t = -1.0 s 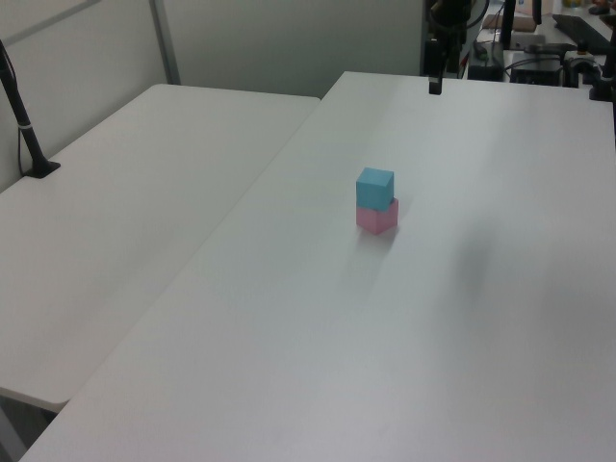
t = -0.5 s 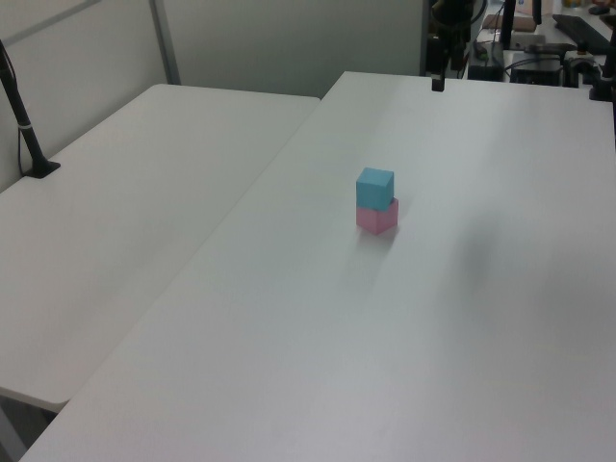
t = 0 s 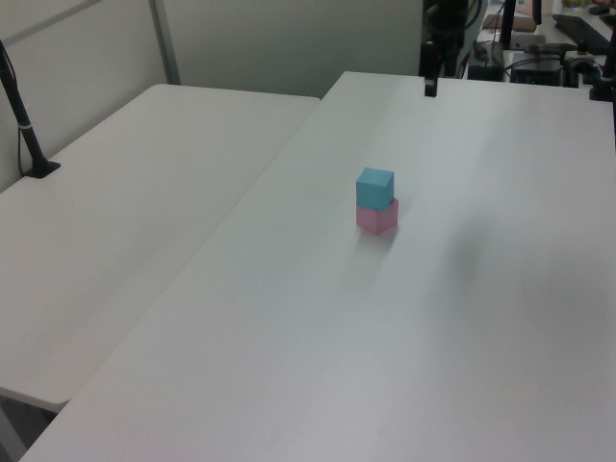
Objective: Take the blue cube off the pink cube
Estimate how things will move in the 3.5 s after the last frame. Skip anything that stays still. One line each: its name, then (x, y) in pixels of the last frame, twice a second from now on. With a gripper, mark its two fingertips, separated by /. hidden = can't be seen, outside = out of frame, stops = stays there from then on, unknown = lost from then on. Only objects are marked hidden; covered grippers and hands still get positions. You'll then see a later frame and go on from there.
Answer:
blue cube: (375, 190) (375, 190) (375, 190) (372, 190) (367, 203) (363, 256) (364, 272) (364, 272)
gripper: (448, 78)/(430, 97) (411, 132)/(396, 153) (392, 171)/(379, 194) (382, 181)/(374, 195) (374, 189)/(367, 204) (372, 247)/(364, 266) (369, 237)/(356, 268) (417, 116)/(402, 141)

